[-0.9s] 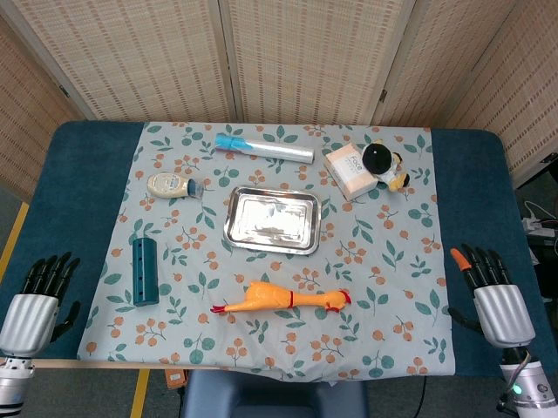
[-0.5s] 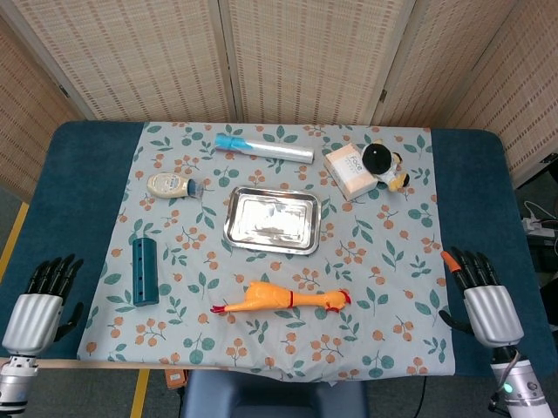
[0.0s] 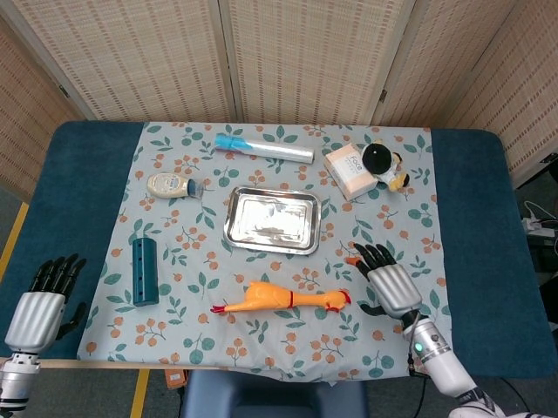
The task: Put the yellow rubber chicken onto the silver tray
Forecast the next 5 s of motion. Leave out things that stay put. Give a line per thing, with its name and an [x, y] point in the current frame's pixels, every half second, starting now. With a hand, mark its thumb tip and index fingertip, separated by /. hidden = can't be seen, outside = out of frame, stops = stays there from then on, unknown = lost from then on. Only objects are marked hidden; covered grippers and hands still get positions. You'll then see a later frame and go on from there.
yellow rubber chicken: [281, 298] [281, 298] [280, 301] [276, 297] [257, 288] [239, 284] [231, 280] [223, 276] [225, 277] [231, 280] [238, 282]
left hand: [84, 304]/[85, 259] [80, 305]/[83, 259] [77, 305]/[80, 259] [89, 306]/[92, 260] [145, 315]/[154, 266] [175, 308]/[185, 259] [187, 299]/[195, 248] [200, 291]/[201, 238] [201, 294]/[208, 255] [206, 299]/[215, 262] [215, 301]/[220, 253]
right hand: [362, 306]/[347, 259] [308, 315]/[297, 277] [303, 310]/[295, 283] [298, 304]/[290, 281] [280, 295]/[275, 272] [264, 293]/[260, 270] [256, 291]/[253, 268] [247, 289]/[246, 266] [251, 288]/[249, 266] [256, 290]/[253, 267] [262, 289]/[258, 266]

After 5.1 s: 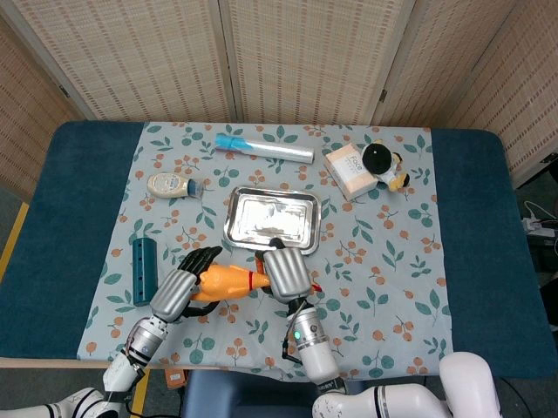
yellow rubber chicken: [240, 282] [243, 281] [243, 281] [244, 282] [255, 273] [282, 241] [288, 219] [273, 219] [289, 205] stops
left hand: [218, 301]/[221, 249] [222, 300]/[224, 247] [215, 301]/[226, 264] [214, 304]/[225, 266] [205, 290]/[213, 239] [152, 253]/[149, 206] [133, 271]/[130, 223] [133, 267]/[130, 219] [129, 272]/[126, 225] [99, 293]/[94, 245] [64, 307]/[53, 259]
right hand: [263, 289]/[260, 266] [265, 288]/[262, 265] [265, 287]/[262, 265] [266, 288]/[263, 266] [278, 280]/[277, 259] [305, 253]/[308, 232] [307, 233]/[308, 209] [287, 235]/[285, 201] [297, 234]/[295, 183] [336, 263]/[332, 206] [439, 316]/[445, 259]

